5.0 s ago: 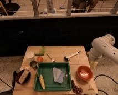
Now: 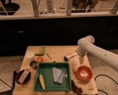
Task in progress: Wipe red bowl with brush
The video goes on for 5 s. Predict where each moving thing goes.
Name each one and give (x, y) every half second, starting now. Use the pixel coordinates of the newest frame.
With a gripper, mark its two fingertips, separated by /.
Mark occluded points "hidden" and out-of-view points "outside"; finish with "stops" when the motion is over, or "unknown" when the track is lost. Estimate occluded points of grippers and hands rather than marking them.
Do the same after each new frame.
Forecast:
robot's right gripper: (80, 64)/(75, 54) (81, 63)/(76, 53) (81, 63)/(77, 52) (82, 62)/(77, 52) (82, 62)/(77, 52) (82, 62)/(77, 52) (82, 61)/(77, 52) (81, 61)/(77, 52) (81, 62)/(76, 53) (81, 62)/(76, 53) (81, 62)/(76, 54)

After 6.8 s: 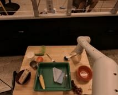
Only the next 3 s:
white brush with black bristles: (72, 56) (72, 56) (73, 57) (74, 58) (75, 57) (76, 56) (77, 55)
robot's right gripper: (78, 62)/(71, 55) (77, 62)/(71, 56) (75, 60)/(73, 58) (75, 60)/(74, 59) (75, 59)/(74, 59) (75, 58)/(75, 57) (77, 57)/(76, 56)

